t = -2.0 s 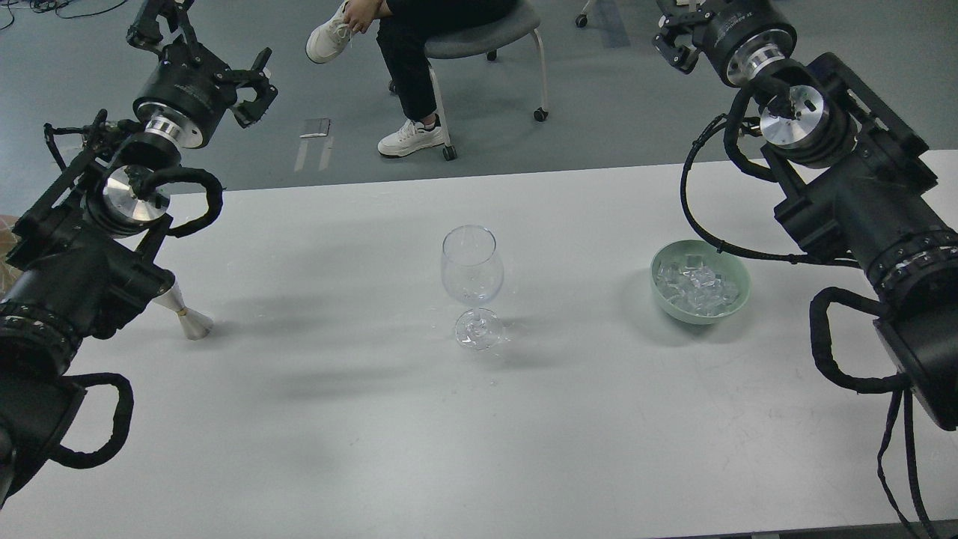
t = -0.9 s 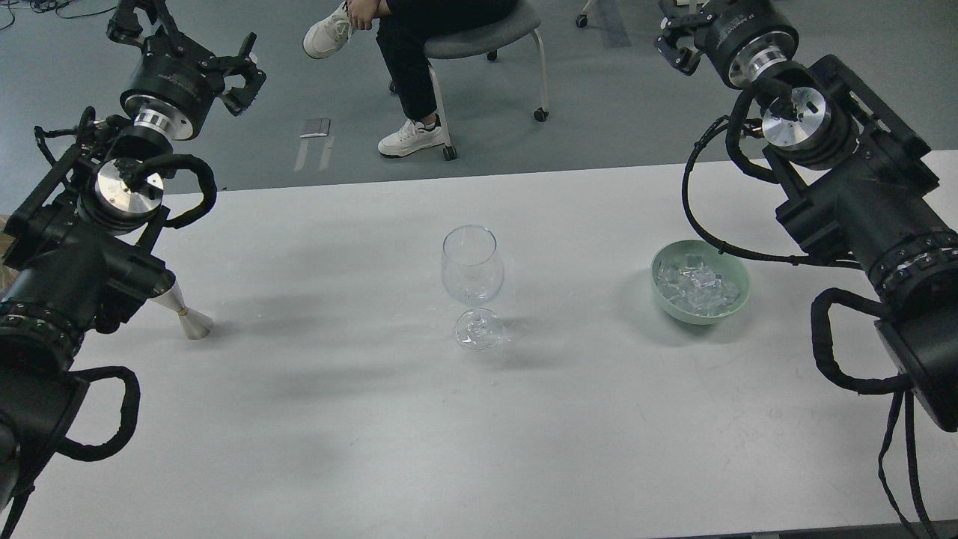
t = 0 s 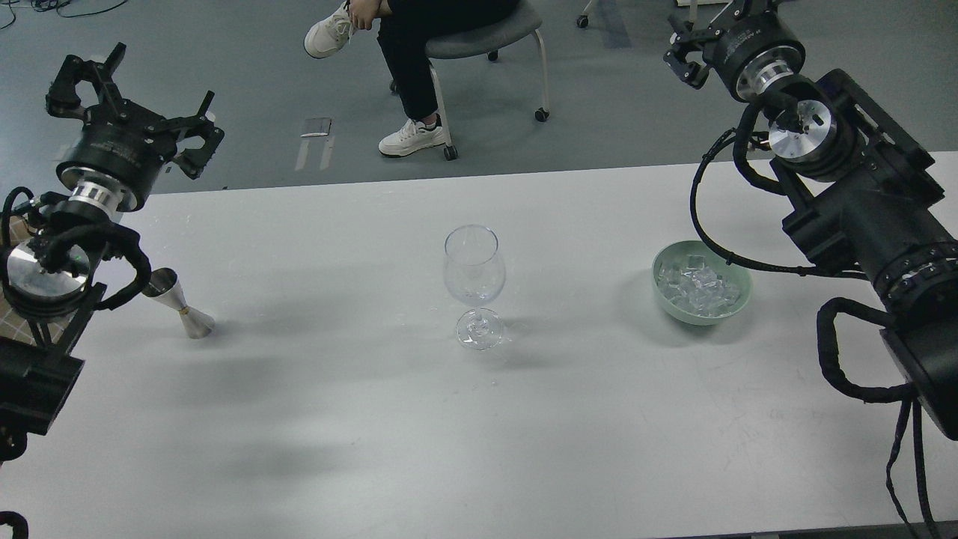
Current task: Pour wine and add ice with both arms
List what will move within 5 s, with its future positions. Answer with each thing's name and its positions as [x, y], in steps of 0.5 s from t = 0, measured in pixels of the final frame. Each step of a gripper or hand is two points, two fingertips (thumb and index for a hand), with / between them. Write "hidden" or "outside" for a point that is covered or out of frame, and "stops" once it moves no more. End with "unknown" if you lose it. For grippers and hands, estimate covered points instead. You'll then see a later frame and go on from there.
steel jigger: [177, 304] [177, 304] [177, 304] [177, 304] [177, 304] [177, 304] [176, 304] [174, 303] [172, 301] [168, 294] [154, 268]
robot's left gripper: [124, 51]/[205, 93] [81, 192]/[145, 207] [95, 301]/[143, 305] [128, 332]/[166, 333] [160, 328]/[194, 329] [162, 308]/[196, 308] [156, 299]/[190, 299] [155, 294]/[190, 294] [152, 275]/[187, 274] [151, 267]/[179, 267] [142, 247]/[167, 247]
robot's right gripper: outside/[674, 18] outside/[679, 34] outside/[683, 44] outside/[690, 50] outside/[694, 52] outside/[696, 54] outside/[697, 57] [753, 3]/[697, 61] stops

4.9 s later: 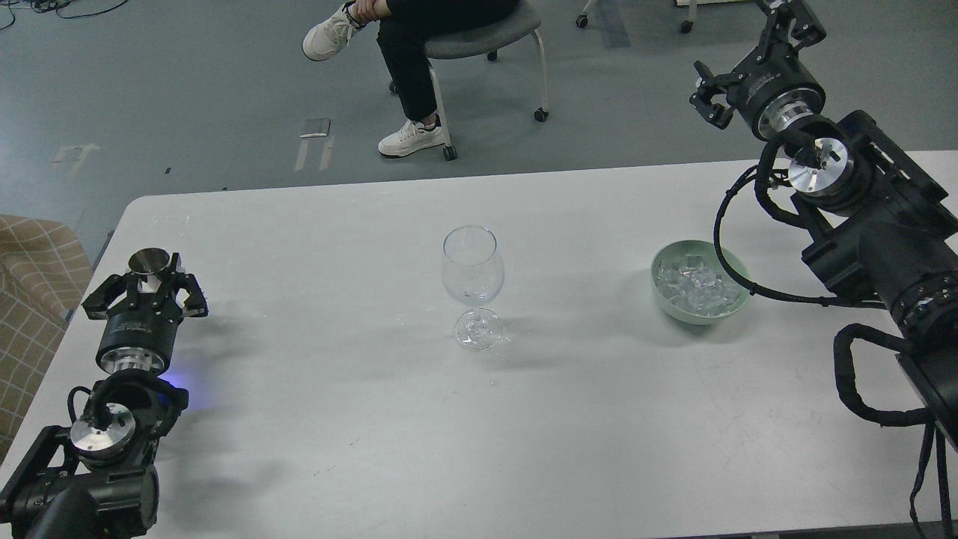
steel jigger: [157, 283] [135, 188] [151, 137] [245, 152] [310, 166] [343, 175] [368, 182] [393, 182] [424, 180] [432, 178] [423, 184]
robot's left gripper: [146, 257]/[172, 256] [132, 176]/[149, 177] [162, 131]/[177, 133] [257, 146]/[258, 146] [319, 156]/[319, 156] [355, 169]/[355, 169] [370, 165]/[370, 165] [397, 166]/[397, 166] [420, 159]/[420, 160] [424, 153]/[424, 154] [417, 158]/[417, 159]
robot's right gripper: [757, 5]/[701, 63] [757, 7]/[701, 65] [773, 9]/[716, 67] [781, 15]/[724, 72] [788, 26]/[731, 82] [803, 24]/[745, 81] stops

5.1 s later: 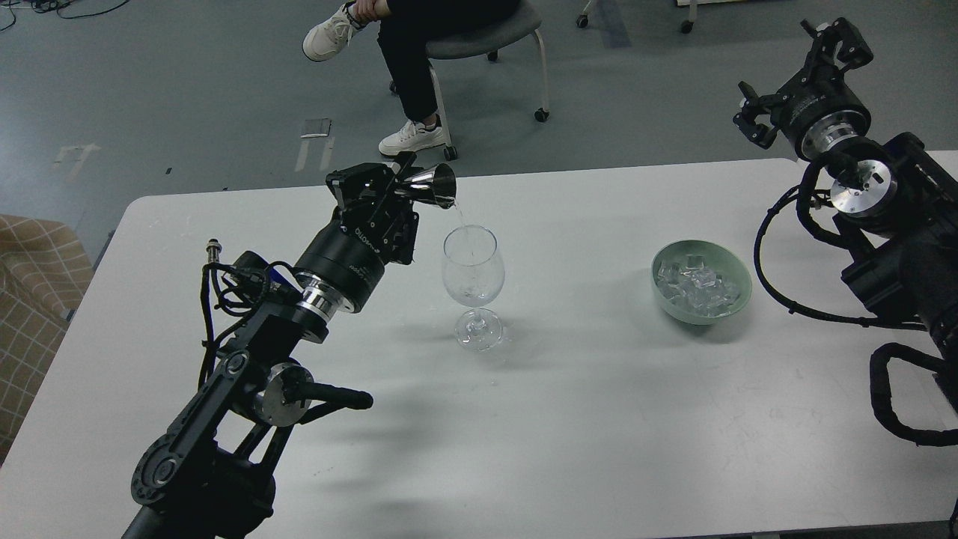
steel jigger: [421, 186] [431, 191] [425, 195] [441, 201] [431, 195] [382, 178] [305, 159] [210, 156] [183, 198] [213, 244] [214, 246]
robot's left gripper: [414, 160]/[414, 161] [426, 163]/[427, 164] [418, 164]/[419, 165] [434, 166]/[434, 167] [425, 161]/[426, 162] [435, 152]/[435, 154] [360, 109]/[361, 111] [206, 153]/[209, 154] [177, 195]/[196, 197] [194, 216]/[226, 218] [193, 220]/[225, 221]
robot's right gripper: [803, 28]/[745, 84] [802, 27]/[744, 83] [806, 29]/[748, 85] [805, 29]/[747, 84] [810, 30]/[750, 85] [801, 28]/[743, 83] [806, 29]/[747, 84] [783, 41]/[734, 99] [770, 44]/[727, 104] stops

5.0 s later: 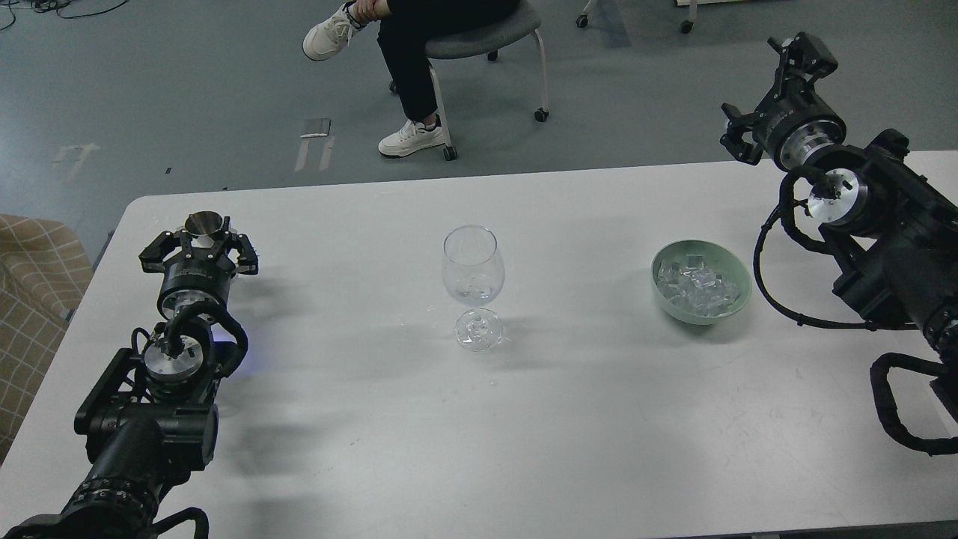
robot's left gripper: [192, 219]/[225, 220] [193, 217]/[235, 218] [176, 179]/[233, 182] [143, 101]/[220, 115] [125, 89]/[208, 107] [130, 75]/[213, 99] [133, 84]/[216, 107] [143, 91]/[224, 113] stops
robot's right gripper: [771, 46]/[728, 106] [769, 45]/[726, 105] [770, 46]/[727, 106] outside/[736, 6] [697, 0]/[748, 16] [691, 190]/[740, 179] [671, 259]/[711, 244] [668, 267]/[706, 251] [680, 286]/[712, 272] [695, 279]/[705, 275] [707, 277]/[707, 277]

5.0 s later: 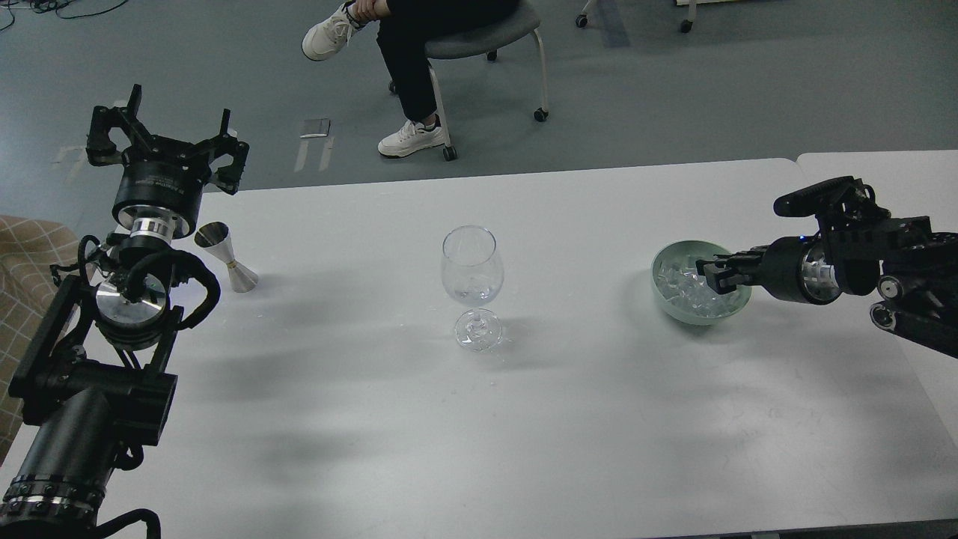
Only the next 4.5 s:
clear ice cube: [707, 274] [623, 229] [518, 200] [471, 201] [462, 219] [471, 273] [474, 287] stops
human hand: [353, 6]/[361, 21] [353, 6]/[361, 21] [353, 6]/[361, 21] [353, 6]/[361, 21] [353, 6]/[361, 21] [353, 6]/[361, 21] [353, 6]/[361, 21] [366, 4]/[374, 16] [392, 1]/[400, 9] [401, 2]/[410, 10]
robot's left gripper: [139, 90]/[221, 112] [138, 86]/[221, 108] [133, 83]/[216, 104] [127, 82]/[211, 103] [124, 81]/[208, 102] [125, 80]/[209, 101] [116, 78]/[201, 99] [110, 29]/[200, 59] [181, 55]/[256, 86] unknown
robot's right gripper: [708, 274]/[708, 274] [659, 161]/[659, 161] [493, 163]/[493, 163] [459, 196]/[459, 196] [445, 204]/[464, 196] [443, 206]/[472, 194] [417, 53]/[462, 72] outside outside/[662, 2] unknown

